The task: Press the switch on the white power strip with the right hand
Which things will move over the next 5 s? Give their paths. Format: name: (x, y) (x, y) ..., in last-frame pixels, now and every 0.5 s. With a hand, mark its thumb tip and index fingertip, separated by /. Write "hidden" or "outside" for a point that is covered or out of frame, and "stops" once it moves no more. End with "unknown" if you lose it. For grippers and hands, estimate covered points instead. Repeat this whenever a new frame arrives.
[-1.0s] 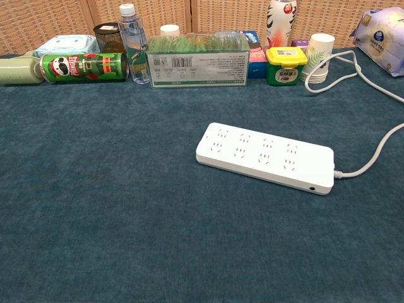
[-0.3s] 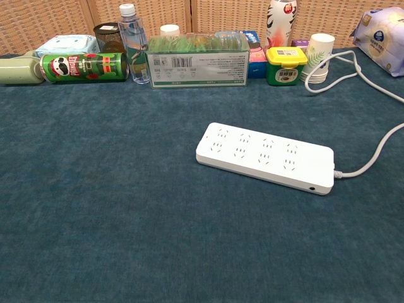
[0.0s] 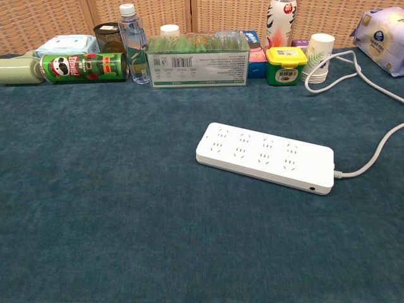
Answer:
right robot hand: outside (394, 140)/(347, 111) (363, 153)/(323, 136) (338, 168)/(305, 154) (343, 171)/(311, 160) (345, 168)/(313, 158) (350, 170)/(318, 159) (343, 172)/(311, 163) (338, 174)/(310, 163) (357, 125)/(325, 104) (382, 80)/(347, 44)

